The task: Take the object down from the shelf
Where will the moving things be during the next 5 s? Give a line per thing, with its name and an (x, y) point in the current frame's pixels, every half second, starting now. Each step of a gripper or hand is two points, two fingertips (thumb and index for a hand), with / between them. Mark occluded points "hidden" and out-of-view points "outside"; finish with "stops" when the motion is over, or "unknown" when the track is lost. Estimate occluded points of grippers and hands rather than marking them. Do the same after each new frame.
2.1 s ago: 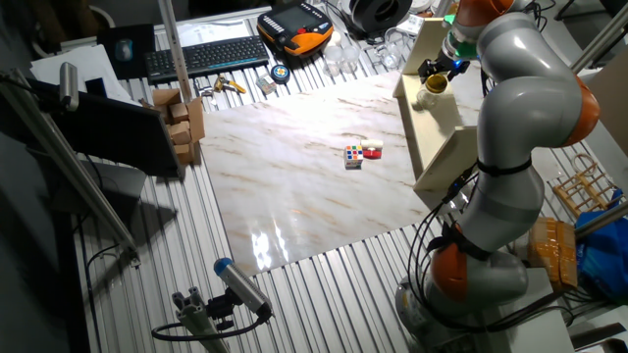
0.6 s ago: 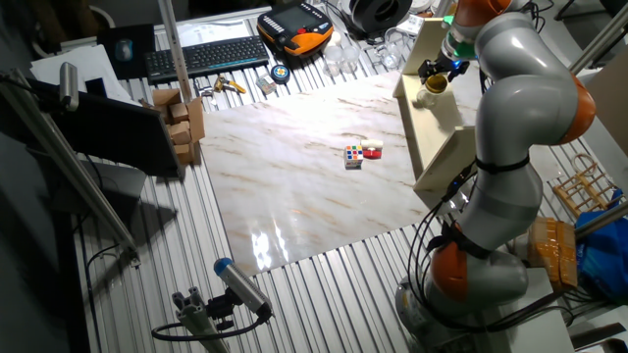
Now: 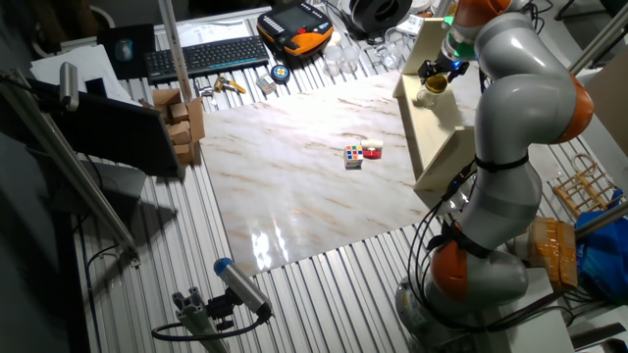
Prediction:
glass jar with gold lid: (432, 91) (432, 91) (432, 91) (432, 90) (423, 89) (412, 96) (401, 105) (390, 114) (390, 114) (384, 113) (375, 112)
gripper: (420, 83)/(445, 82) (420, 83)/(444, 82) (422, 84)/(440, 83) (421, 83)/(440, 82) (412, 82)/(432, 81) (398, 90)/(418, 90) (384, 101)/(403, 103) (379, 107)/(398, 108) (379, 107)/(398, 107) (379, 109)/(398, 106) (369, 105)/(388, 104)

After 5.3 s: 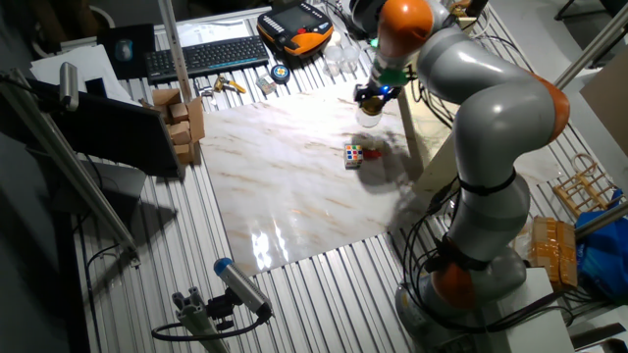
glass jar with gold lid: (370, 112) (358, 119) (353, 124) (349, 127) (347, 130) stops
gripper: (359, 106)/(378, 105) (346, 113)/(365, 113) (343, 117)/(362, 118) (340, 120)/(359, 120) (339, 122)/(357, 122) stops

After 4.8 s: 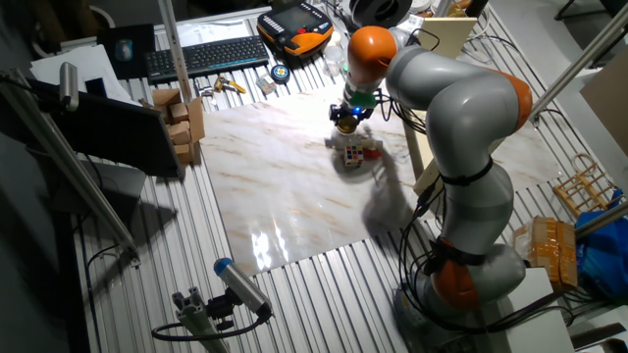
gripper: (336, 124)/(354, 124) (335, 125)/(354, 124) (335, 125)/(353, 125) (334, 125)/(353, 125) (333, 123)/(356, 123) (335, 118)/(359, 118) (341, 113)/(358, 111) (353, 108)/(360, 107) (363, 107)/(363, 107) stops

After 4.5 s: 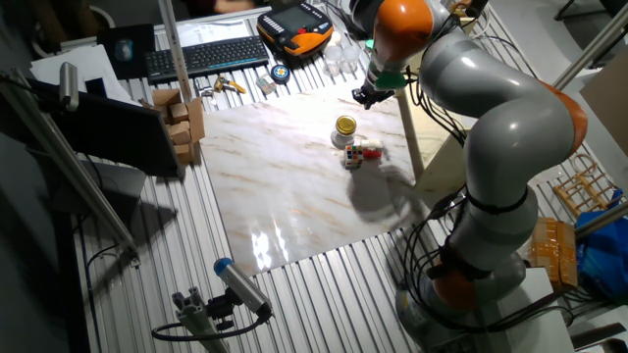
human hand: outside outside (227, 10)/(232, 12) outside (223, 28)/(219, 37) (236, 28)/(236, 39) (244, 27)/(246, 42) stops
gripper: (366, 107)/(366, 107) (365, 108)/(365, 108) (366, 112)/(366, 112) (374, 122)/(374, 122) (379, 122)/(379, 122) stops

